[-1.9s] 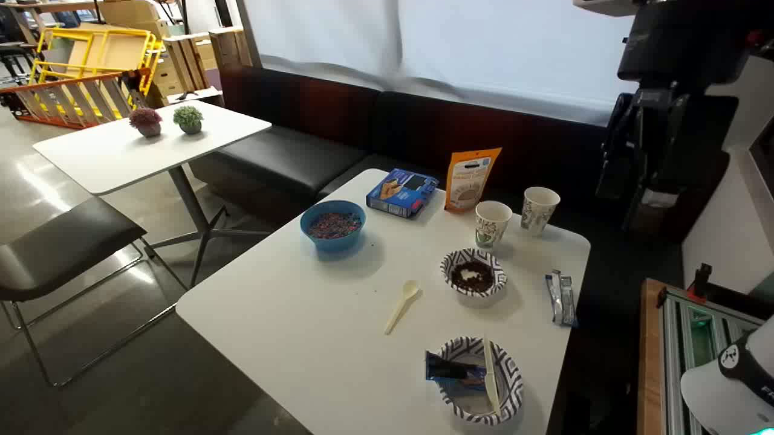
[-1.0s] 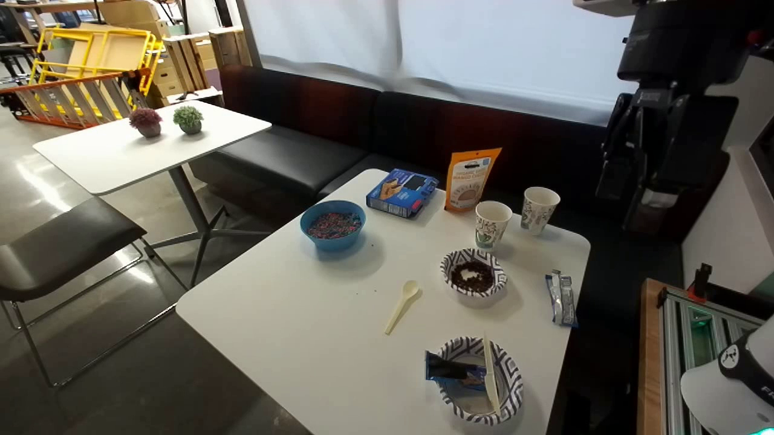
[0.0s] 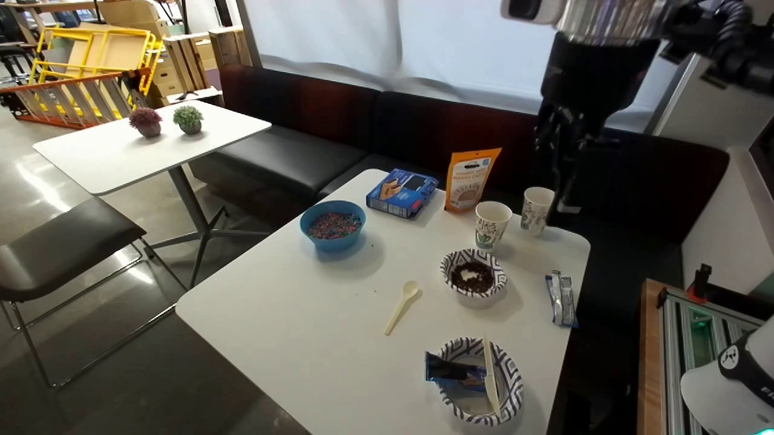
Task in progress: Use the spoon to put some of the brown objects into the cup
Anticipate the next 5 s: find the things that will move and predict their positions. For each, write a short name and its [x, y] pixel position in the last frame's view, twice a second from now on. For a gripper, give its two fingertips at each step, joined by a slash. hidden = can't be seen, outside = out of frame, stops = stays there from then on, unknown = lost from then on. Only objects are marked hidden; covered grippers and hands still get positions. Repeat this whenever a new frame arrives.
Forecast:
gripper: [539, 175]/[555, 221] [460, 179]/[478, 227] [419, 192]/[445, 230] [400, 194]/[430, 224] [392, 200]/[423, 230] [365, 239]/[399, 263] [355, 265]/[390, 283] [365, 283]/[400, 298] [374, 289]/[408, 304] [387, 295]/[411, 304] [390, 293]/[408, 301]

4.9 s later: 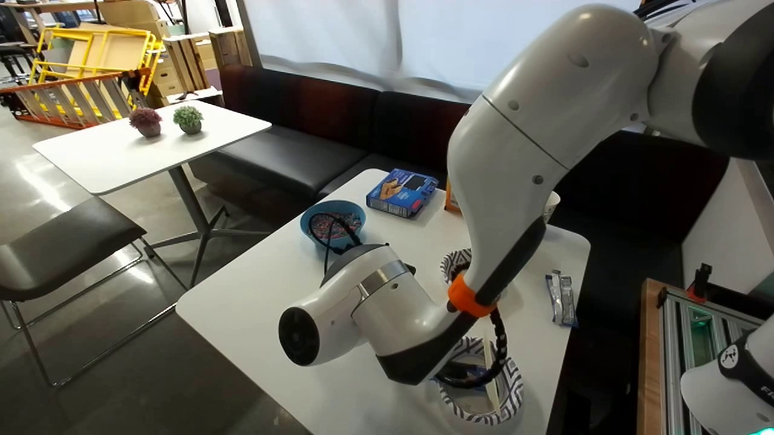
cream plastic spoon: hidden hidden hidden [429, 294] [459, 288] [459, 271] [466, 264] [468, 267] [469, 267] [474, 267] [478, 263]
gripper: [389, 293]/[410, 302] [393, 296]/[406, 301] [397, 296]/[402, 298] [423, 293]/[428, 296] [451, 293]/[456, 296] [438, 275]/[443, 279] [447, 268]/[452, 273] [449, 269]/[453, 273] [448, 273]/[453, 278] [454, 280]/[459, 284] [455, 272]/[459, 276]

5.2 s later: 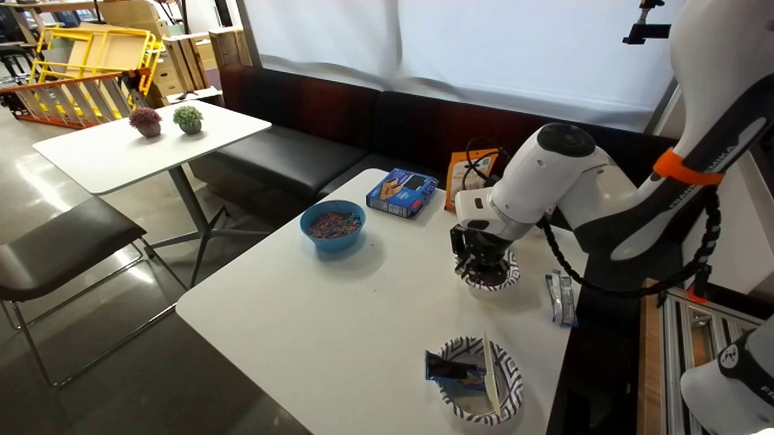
cream plastic spoon: [479, 261] [479, 258] [478, 256] [478, 258] [480, 260] [483, 259] [487, 255] [488, 252] [483, 258] [474, 268] [464, 277]
patterned paper bowl of brown pieces: [487, 271] [487, 271] [487, 271] [487, 271] [487, 270] [488, 268] [492, 264] [496, 261] [489, 265] [477, 274] [465, 282]
gripper: [458, 270]/[463, 274] [465, 268]/[470, 272] [464, 264]/[468, 268] [466, 266]/[471, 271] [466, 270]/[470, 275] [470, 273]/[474, 278] [474, 268]/[478, 272] [477, 264]/[481, 268] [476, 264]/[480, 268] [464, 276]/[468, 280] [448, 288]/[453, 292]

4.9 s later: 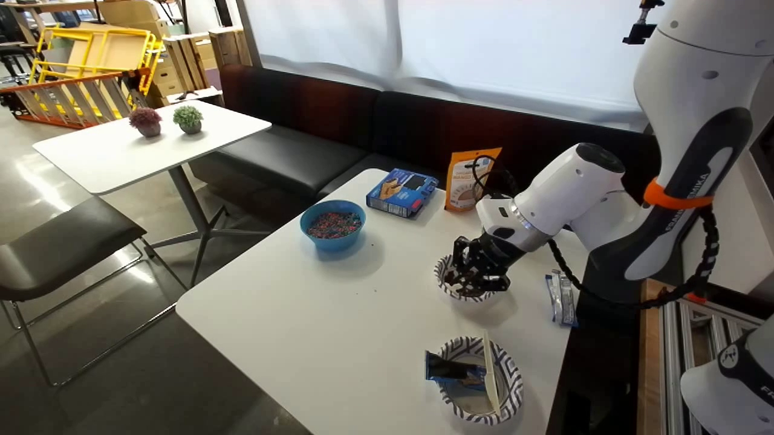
cream plastic spoon: [468, 275] [453, 283] [460, 286] [463, 285] [456, 284] [449, 286] [443, 288] [440, 287] [440, 283] [443, 280] [446, 278]
patterned paper bowl of brown pieces: [468, 280] [455, 288] [452, 289] [452, 289] [452, 289] [451, 289] [447, 291] [445, 292] [446, 289] stops
gripper: [452, 286]/[457, 290] [435, 292]/[440, 297] [446, 300]/[450, 305] [451, 298]/[456, 302] [443, 294]/[448, 298] [433, 294]/[438, 298] [431, 301]/[436, 306] [430, 298]/[434, 302] [431, 292]/[435, 296] [432, 288]/[437, 292] [438, 286]/[442, 289]

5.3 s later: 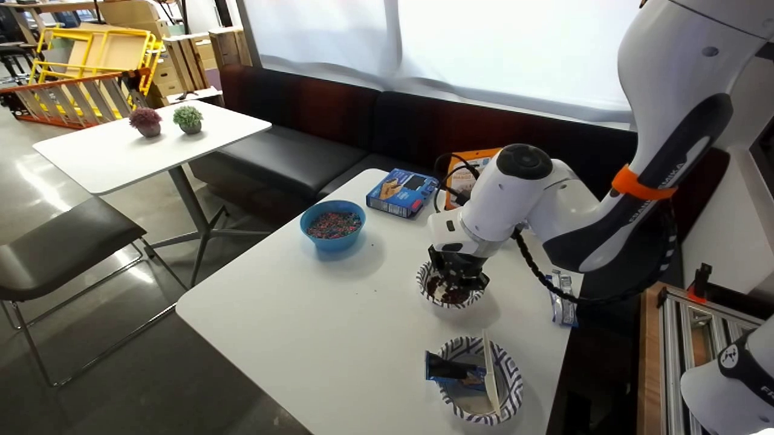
cream plastic spoon: [449, 277] [453, 276] [455, 274] [458, 274] [463, 277] hidden hidden hidden [494, 236] [506, 212] [510, 195]
gripper: [441, 285]/[446, 288] [443, 279]/[448, 283] [445, 278]/[450, 281] [453, 275]/[458, 278] [458, 275]/[464, 277] [470, 270]/[476, 273] [482, 256]/[488, 259] [482, 255]/[488, 258] [489, 233]/[495, 236] [505, 215]/[510, 218] [509, 204]/[514, 207]

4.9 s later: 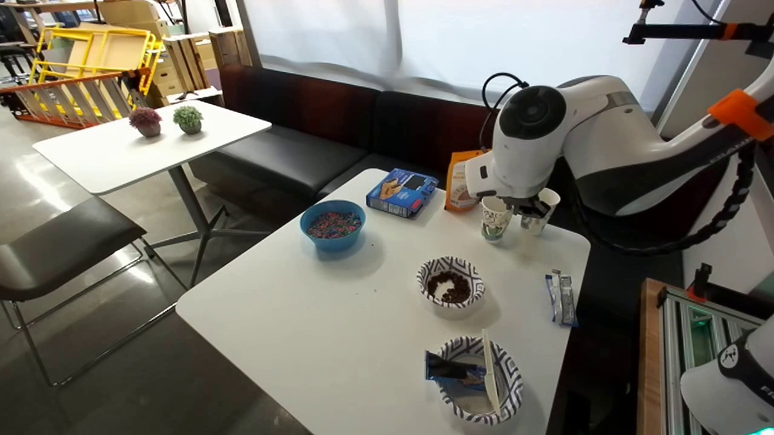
cream plastic spoon: [510, 197] [510, 185] [507, 186] [505, 188] [503, 190] [501, 191] [499, 192] [493, 193] hidden hidden hidden
gripper: [509, 206]/[514, 209] [503, 191]/[507, 194] [500, 193]/[504, 197] [496, 199]/[499, 203] [490, 195]/[492, 199] [491, 187]/[493, 192] [491, 186]/[492, 191] [484, 187]/[484, 192] [477, 187]/[478, 192] [480, 193]/[480, 198] [483, 193]/[481, 198]

